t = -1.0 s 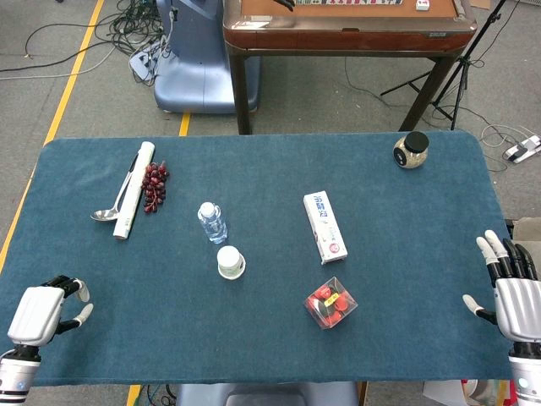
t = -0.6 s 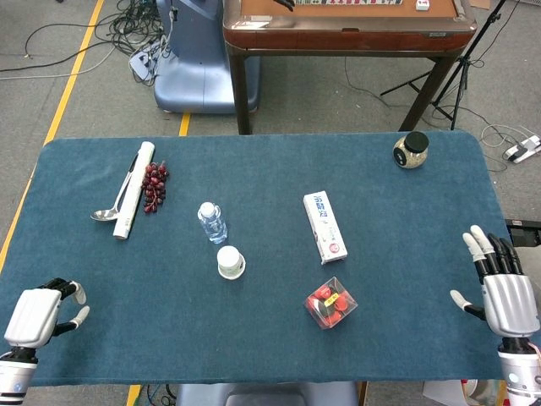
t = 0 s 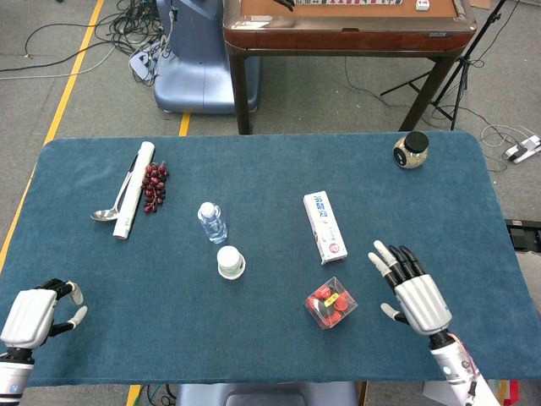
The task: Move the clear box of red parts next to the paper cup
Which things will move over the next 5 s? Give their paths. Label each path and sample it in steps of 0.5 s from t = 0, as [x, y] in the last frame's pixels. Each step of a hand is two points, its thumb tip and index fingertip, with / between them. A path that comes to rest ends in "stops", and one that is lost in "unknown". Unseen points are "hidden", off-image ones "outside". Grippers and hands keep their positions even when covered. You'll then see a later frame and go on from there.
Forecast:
clear box of red parts: [330, 303] [330, 303] [329, 302] [321, 297] [306, 288] [294, 278] [285, 266] [282, 261] stops
left hand: [85, 309]/[80, 302] [86, 309]/[81, 302] [84, 308]/[79, 301] [84, 308]/[79, 301] [81, 306]/[75, 300] [78, 305]/[72, 299] [75, 304]/[70, 299] [75, 304]/[69, 299] [75, 305]/[69, 299] stops
right hand: [383, 306]/[370, 255] [356, 316]/[335, 270] [341, 314]/[315, 274] [333, 308]/[306, 269] [315, 301]/[289, 263] [306, 290]/[281, 251] [302, 275]/[278, 233] [300, 263]/[277, 221] [304, 258]/[282, 215] [311, 274]/[289, 230] [301, 288]/[273, 248]

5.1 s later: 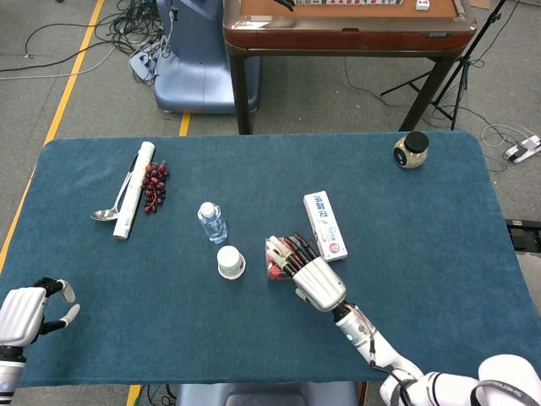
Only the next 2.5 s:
clear box of red parts: [284, 258] [283, 257] [281, 246] stops
right hand: [298, 291]/[268, 251] [281, 276]/[254, 241] [280, 263]/[255, 229] [294, 272]/[263, 228] [403, 281]/[387, 229] [457, 294]/[461, 236]

